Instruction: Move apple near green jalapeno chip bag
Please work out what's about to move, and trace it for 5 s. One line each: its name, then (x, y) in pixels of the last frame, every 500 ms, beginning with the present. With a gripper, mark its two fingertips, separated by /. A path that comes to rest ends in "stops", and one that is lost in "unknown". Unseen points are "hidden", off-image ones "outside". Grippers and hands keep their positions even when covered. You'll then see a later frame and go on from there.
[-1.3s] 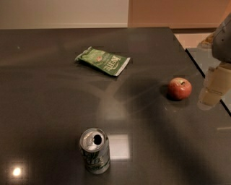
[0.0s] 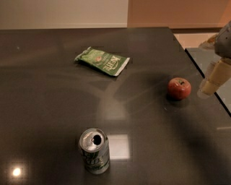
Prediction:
red apple: (179, 89) (179, 89) (179, 89) (179, 89) (178, 88) (178, 88) (172, 80) (164, 72) (157, 67) (147, 65) (141, 64)
robot gripper: (200, 46)/(202, 95) (198, 51)/(197, 97) (193, 58)/(193, 100) (188, 65)/(188, 101) (183, 71)/(184, 99) (177, 77)/(180, 97) (170, 72)/(173, 89) (162, 63)/(164, 80) (155, 59)/(156, 75) (146, 57)/(147, 72) (140, 56)/(141, 71)

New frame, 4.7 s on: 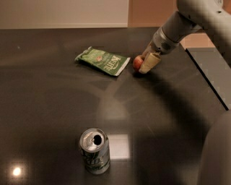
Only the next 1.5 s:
red apple: (142, 64) (140, 64) (138, 63) (137, 62)
robot gripper: (141, 57)/(142, 72) (139, 56)/(140, 71) (137, 56)/(137, 70) (137, 55)/(137, 69)

